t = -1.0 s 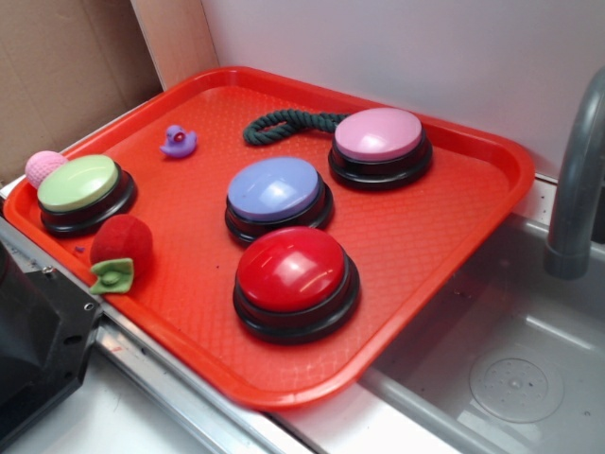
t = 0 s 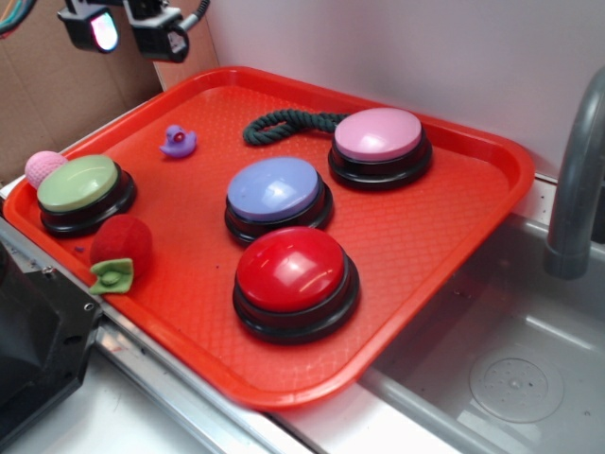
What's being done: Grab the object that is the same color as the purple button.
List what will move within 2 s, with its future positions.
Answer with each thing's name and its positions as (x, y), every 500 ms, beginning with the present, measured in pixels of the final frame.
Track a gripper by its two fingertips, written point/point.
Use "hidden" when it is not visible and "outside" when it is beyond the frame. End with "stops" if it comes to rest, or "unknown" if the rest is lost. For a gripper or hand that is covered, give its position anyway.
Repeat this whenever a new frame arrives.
purple rubber duck: (179, 143) (179, 143) (176, 142) (167, 75) (167, 7)
robot's right gripper: (114, 53)/(170, 60) (145, 116)/(194, 129) (166, 150)/(199, 162) (165, 91)/(198, 101) outside

